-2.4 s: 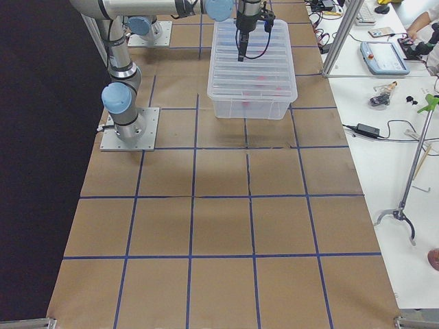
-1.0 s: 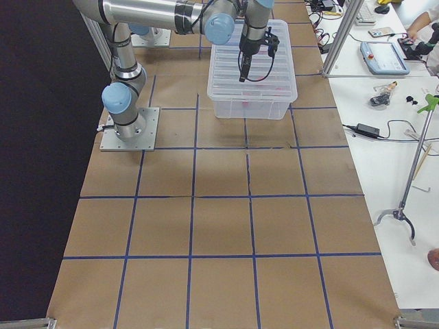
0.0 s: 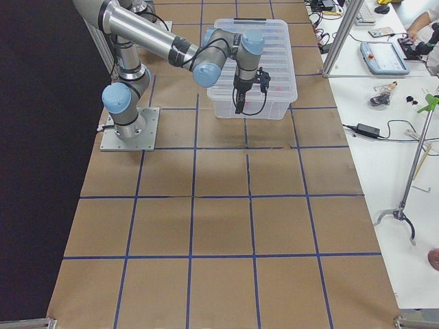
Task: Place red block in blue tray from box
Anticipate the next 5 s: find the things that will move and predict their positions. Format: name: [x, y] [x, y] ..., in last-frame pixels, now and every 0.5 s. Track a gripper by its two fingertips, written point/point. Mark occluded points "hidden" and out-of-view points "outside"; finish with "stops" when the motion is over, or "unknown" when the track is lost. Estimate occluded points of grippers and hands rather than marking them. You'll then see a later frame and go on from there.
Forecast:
clear plastic box lid: [252, 59] [252, 64] [253, 68] [253, 74] [253, 81] [253, 85] stops
robot's left gripper: outside outside outside outside outside [248, 9]/[232, 10] [251, 26]/[235, 26] [252, 37]/[237, 37] [253, 44]/[238, 44] [253, 53]/[239, 52] [252, 54]/[239, 54]
robot's right gripper: [238, 97]/[237, 113] [236, 100]/[236, 115] [238, 107]/[239, 122] [237, 116]/[238, 132] [233, 126]/[235, 143] [233, 132]/[235, 150] [238, 122]/[239, 139] [245, 91]/[245, 107] [247, 63]/[245, 76] [240, 51]/[238, 64] [240, 53]/[237, 66]

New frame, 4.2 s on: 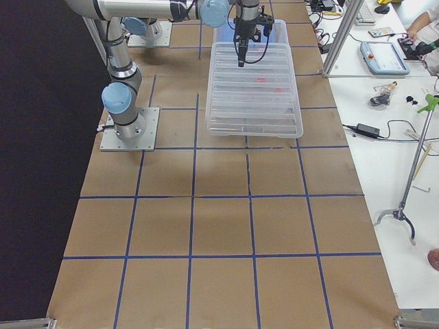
clear plastic box lid: [253, 88] [253, 88] [253, 88] [253, 88] [253, 88] [253, 88] [253, 88] [253, 88] [253, 87] [253, 80] [252, 74]
robot's left gripper: [253, 47]/[238, 47] [253, 54]/[239, 54] [248, 55]/[243, 55] [250, 49]/[245, 49] [250, 25]/[244, 25] [250, 11]/[244, 11] [245, 14]/[240, 13] [245, 25]/[239, 25] [245, 30]/[240, 29] [250, 26]/[238, 25] [248, 7]/[235, 6]
robot's right gripper: [243, 54]/[241, 67] [239, 52]/[237, 65] [240, 52]/[238, 65] [240, 50]/[237, 63] [243, 58]/[241, 72] [246, 87]/[246, 104] [248, 132]/[249, 151] [246, 147]/[246, 166] [243, 138]/[243, 157] [243, 129]/[243, 148] [243, 119]/[243, 137]

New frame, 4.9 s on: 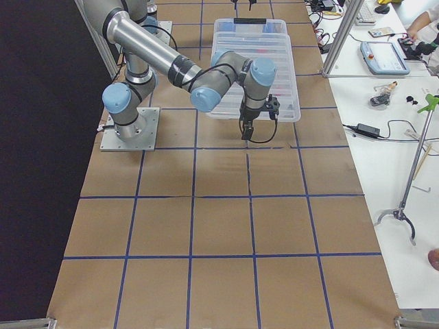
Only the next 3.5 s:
clear plastic box lid: [252, 75] [252, 70] [252, 65] [252, 62] stops
robot's left gripper: [249, 12]/[236, 11] outside outside outside outside outside stops
robot's right gripper: [243, 121]/[244, 139] [243, 111]/[244, 128] [244, 103]/[246, 119] [245, 96]/[246, 113] [245, 91]/[247, 108] [247, 80]/[249, 96] [246, 54]/[247, 68] [244, 45]/[243, 59]

